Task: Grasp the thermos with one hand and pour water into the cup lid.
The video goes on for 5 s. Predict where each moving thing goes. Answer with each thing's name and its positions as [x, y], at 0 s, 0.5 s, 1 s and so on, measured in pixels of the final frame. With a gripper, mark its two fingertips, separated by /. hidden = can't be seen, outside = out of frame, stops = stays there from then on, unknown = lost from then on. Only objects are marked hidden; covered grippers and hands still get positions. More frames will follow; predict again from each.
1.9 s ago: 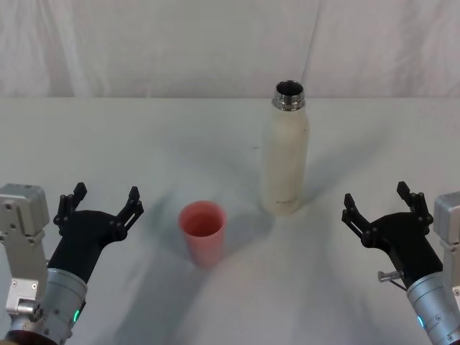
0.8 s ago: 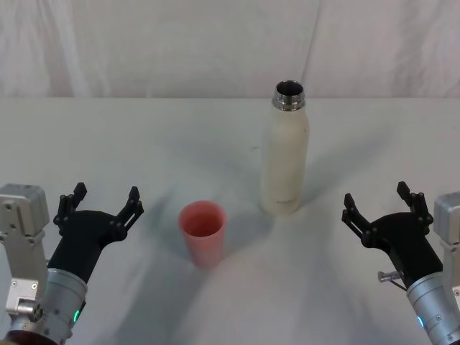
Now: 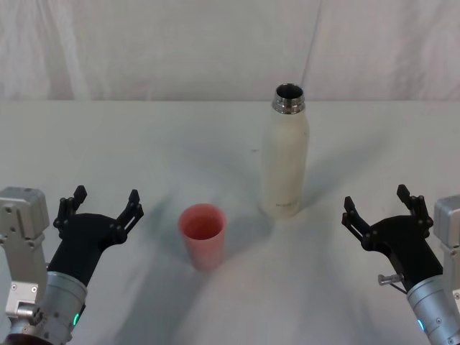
robot's right gripper: [347, 193]/[397, 183] [322, 186]/[371, 174] [305, 180]/[351, 166] [290, 172]/[335, 157] [279, 166]/[323, 151] [269, 159]/[313, 145] [265, 157]/[308, 143] [264, 153]/[307, 140] [257, 149]/[299, 135] [254, 151]/[296, 138] [255, 147]/[295, 135]

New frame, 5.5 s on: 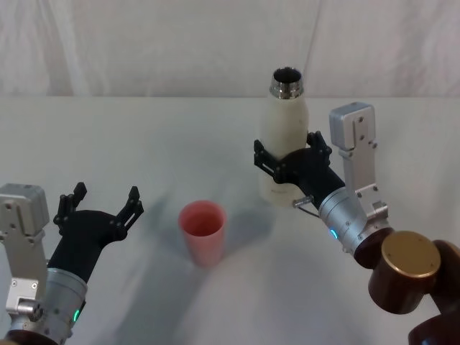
cream thermos bottle: [284, 140] [291, 138] [296, 137] [296, 139] [296, 139] [290, 139] [282, 141] [275, 147] [270, 154] [271, 161] [272, 167]
robot's right gripper: [255, 140]/[296, 126] [261, 137]/[303, 122] [266, 139]/[307, 123] [266, 139]/[308, 123] [265, 138]/[307, 123] [260, 145]/[302, 121] [255, 152]/[294, 121] [249, 165]/[282, 128] [246, 171]/[273, 132] [248, 178]/[268, 139] [251, 182]/[265, 144]

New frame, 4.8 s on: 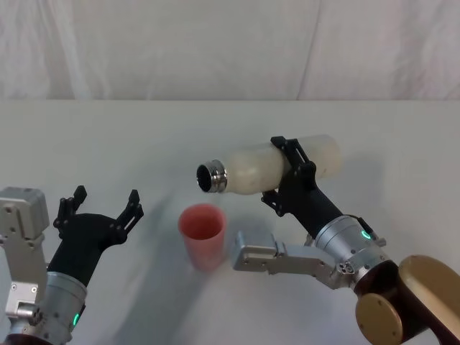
cream thermos bottle: [272, 166] [272, 169] [271, 172] [271, 170] [276, 166] [280, 162] [283, 161] stops
robot's right gripper: [250, 180]/[266, 142] [252, 184]/[264, 146] [253, 187]/[261, 150] [254, 188]/[259, 152] [259, 187]/[262, 150] [264, 181]/[267, 144] [266, 179]/[269, 143] stops

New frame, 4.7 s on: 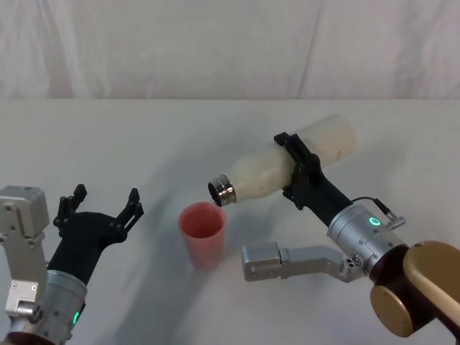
cream thermos bottle: [285, 160] [284, 158] [287, 155] [287, 152] [293, 146] [303, 145] [313, 145] [314, 145] [313, 145] [313, 145] [305, 143]
robot's right gripper: [268, 179]/[270, 142] [268, 178]/[269, 141] [266, 174]/[277, 135] [264, 170]/[287, 129] [268, 161]/[300, 121] [274, 155]/[312, 121] [283, 153]/[324, 126] [282, 151]/[322, 131] [282, 151]/[321, 133] [282, 151]/[321, 133] [275, 149]/[315, 130]

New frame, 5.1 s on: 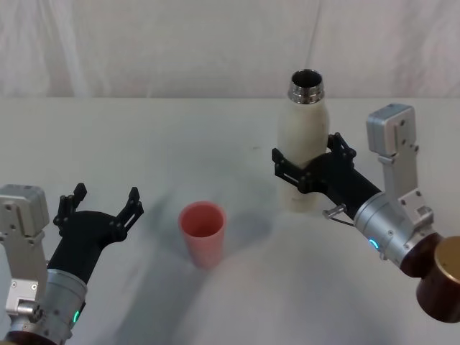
cream thermos bottle: [303, 142] [294, 148] [290, 153] [287, 156] [287, 157] [285, 155] [280, 152] [279, 155] stops
robot's right gripper: [273, 148]/[312, 129] [264, 149]/[303, 131] [261, 154]/[299, 137] [258, 157]/[296, 140] [258, 159]/[296, 143] [257, 158]/[295, 142] [252, 155]/[290, 139] [251, 157]/[288, 141] [251, 157]/[290, 141] [253, 158]/[292, 143] [260, 165]/[300, 150]

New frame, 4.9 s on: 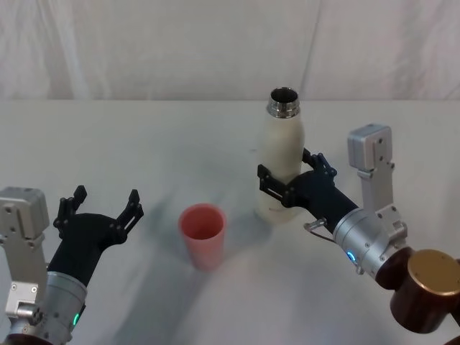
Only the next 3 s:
robot's right gripper: [258, 163]/[298, 147] [271, 168]/[312, 153] [290, 177]/[334, 161] [308, 193]/[354, 176] [317, 200]/[364, 185] [323, 195]/[370, 181] [322, 196]/[369, 181]

